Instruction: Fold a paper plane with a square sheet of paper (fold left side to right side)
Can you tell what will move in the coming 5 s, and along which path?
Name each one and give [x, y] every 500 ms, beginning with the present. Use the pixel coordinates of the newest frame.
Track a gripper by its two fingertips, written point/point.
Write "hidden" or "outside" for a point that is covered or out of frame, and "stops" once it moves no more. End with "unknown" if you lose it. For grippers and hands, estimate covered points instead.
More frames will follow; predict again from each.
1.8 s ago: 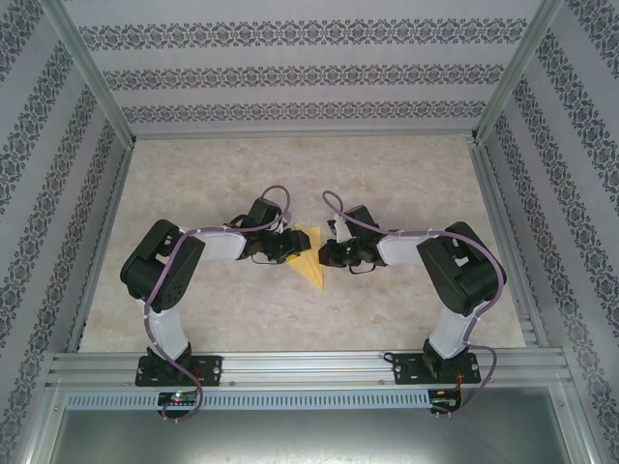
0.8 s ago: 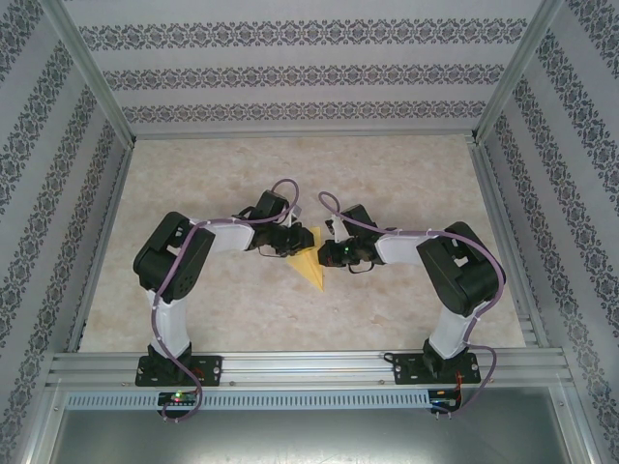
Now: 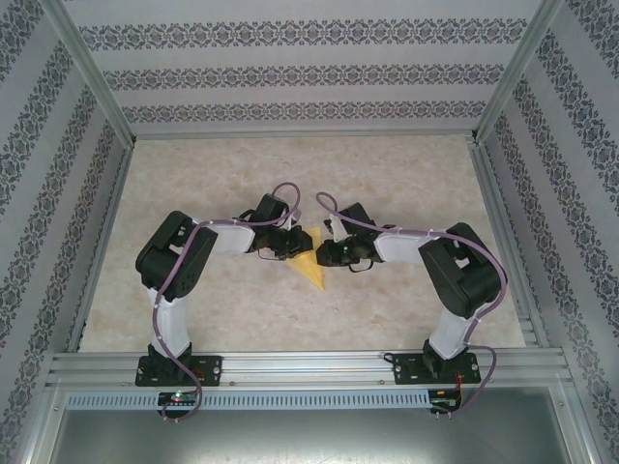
robot's right gripper: [319, 259]/[323, 259] [317, 256]/[321, 256] [308, 272]/[312, 272] [311, 278]/[315, 278] [313, 281]/[316, 281] [314, 283]/[317, 283] [318, 287]/[321, 287] [312, 284]/[315, 284] [314, 288]/[318, 288] stops

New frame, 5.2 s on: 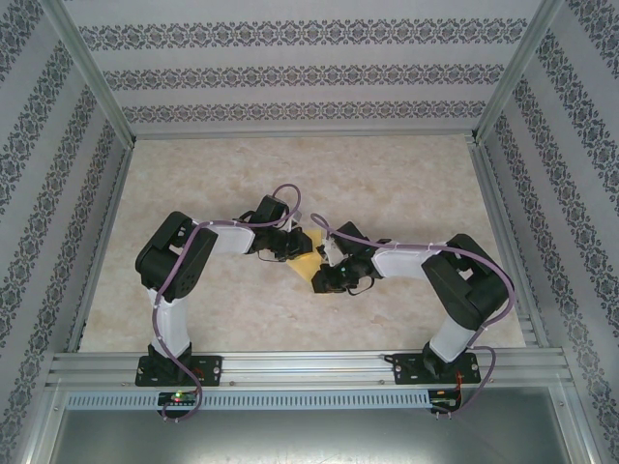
robot's left gripper: [310, 253]/[313, 251] [310, 253]/[313, 252] [311, 253]/[313, 252] [310, 253]/[313, 252] [309, 246]/[313, 245] [314, 261]/[315, 261] [314, 264]/[315, 264] [314, 263]/[315, 263] [303, 237]/[304, 237] [300, 229]/[301, 229] [283, 223]/[285, 223]
robot's right gripper: [314, 291]/[317, 291] [317, 296]/[320, 296] [319, 275]/[319, 275] [318, 279]/[318, 279] stops

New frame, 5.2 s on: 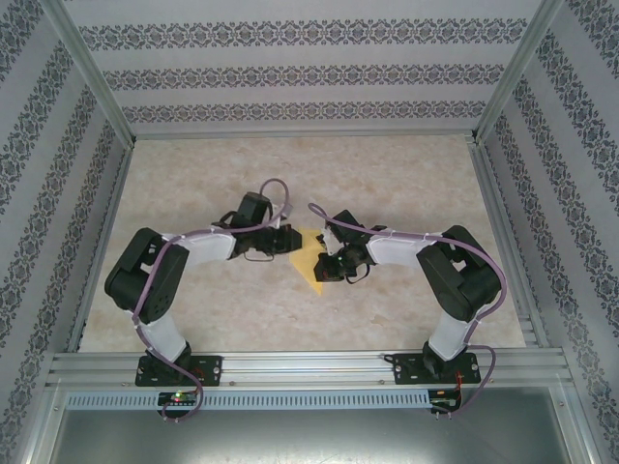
yellow folded paper: [309, 257] [310, 257] [310, 257] [310, 257] [310, 257] [313, 259] [317, 260] [318, 260] [319, 260] [320, 244] [314, 211]
robot's left gripper: [302, 245]/[304, 244] [313, 264]/[315, 264] [314, 264]/[315, 264] [313, 252]/[315, 251] [308, 232]/[310, 232] [296, 218]/[298, 217] [279, 228]/[288, 225] [304, 248]/[313, 245] [316, 242]/[324, 239] [324, 231]/[325, 230] [309, 180]/[310, 180]
robot's right gripper: [318, 280]/[318, 280] [318, 280]/[318, 280] [319, 280]/[319, 280] [319, 280]/[319, 280] [319, 280]/[319, 280] [323, 283]/[323, 283] [335, 252]/[349, 252] [347, 252]/[363, 254] [356, 248]/[374, 251] [349, 249]/[367, 255] [335, 244]/[344, 252]

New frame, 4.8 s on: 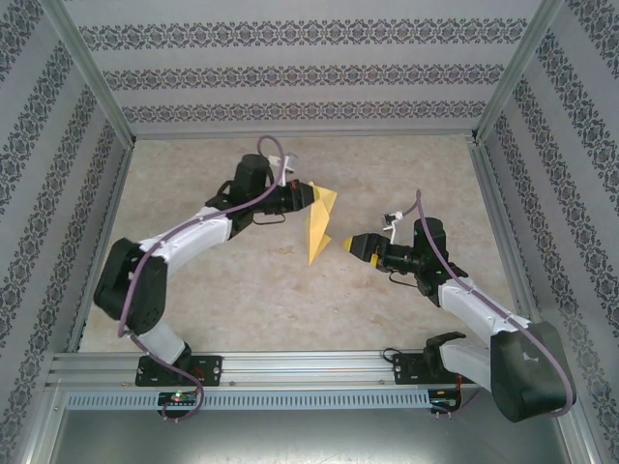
yellow folded paper: [320, 218] [306, 201] [309, 199] [314, 202] [326, 200] [324, 218] [323, 244] [324, 249] [325, 251] stops
robot's left gripper: [318, 196]/[318, 196] [307, 174]/[308, 173] [308, 171]/[309, 170] [307, 174]/[309, 173] [259, 182]/[279, 180] [217, 213]/[243, 211] [214, 217]/[240, 215] [223, 224]/[248, 222] [234, 225]/[259, 221] [269, 237]/[289, 230] [298, 244]/[314, 237]
robot's right gripper: [344, 245]/[356, 253] [317, 241]/[323, 246] [308, 228]/[310, 232] [318, 227]/[318, 227] [337, 228]/[338, 227] [346, 230]/[347, 230] [342, 246]/[343, 243] [334, 272]/[339, 258] [329, 288]/[344, 265] [337, 263]/[368, 250] [353, 241]/[377, 246]

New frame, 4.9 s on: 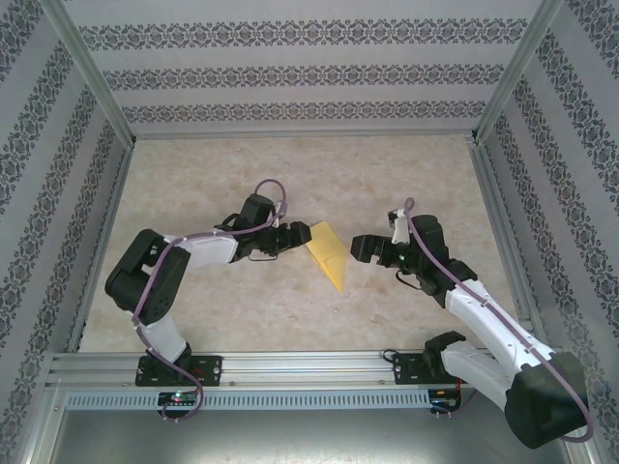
yellow folded paper: [328, 252] [329, 252] [320, 254] [318, 260] [319, 262] [321, 270] [325, 263] [324, 266] [324, 268] stops
robot's left gripper: [293, 245]/[311, 238] [311, 238]/[314, 236] [308, 236]/[309, 235] [310, 241]/[311, 241] [311, 243]/[311, 243] [303, 242]/[312, 246] [300, 247]/[316, 259] [321, 284]/[337, 301] [317, 282]/[332, 297] [316, 285]/[325, 294] [320, 288]/[322, 290]
robot's right gripper: [352, 243]/[377, 246] [354, 238]/[375, 245] [343, 234]/[358, 237] [326, 238]/[334, 239] [328, 244]/[331, 244] [335, 252]/[335, 252] [339, 245]/[339, 245] [340, 248]/[340, 248] stops

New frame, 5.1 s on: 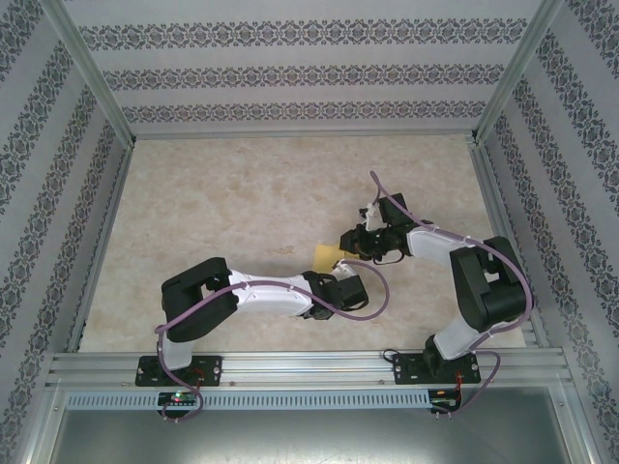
yellow folded paper: [326, 272] [333, 271] [333, 270] [337, 261] stops
robot's left gripper: [320, 289]/[322, 290] [326, 287]/[327, 288] [331, 283]/[332, 283] [334, 271]/[335, 271] [337, 276]/[338, 275] [337, 277]/[338, 277] [336, 278]/[339, 277] [328, 265]/[337, 263] [326, 262]/[335, 259] [335, 259]/[335, 259] [333, 259]/[334, 258]
robot's right gripper: [339, 248]/[343, 251] [368, 233]/[381, 240] [360, 254]/[373, 260] [345, 257]/[357, 263] [344, 254]/[356, 261] [343, 255]/[354, 262] [341, 255]/[352, 261] [341, 255]/[352, 261] [341, 255]/[352, 261] [341, 253]/[354, 260] [342, 231]/[361, 244]

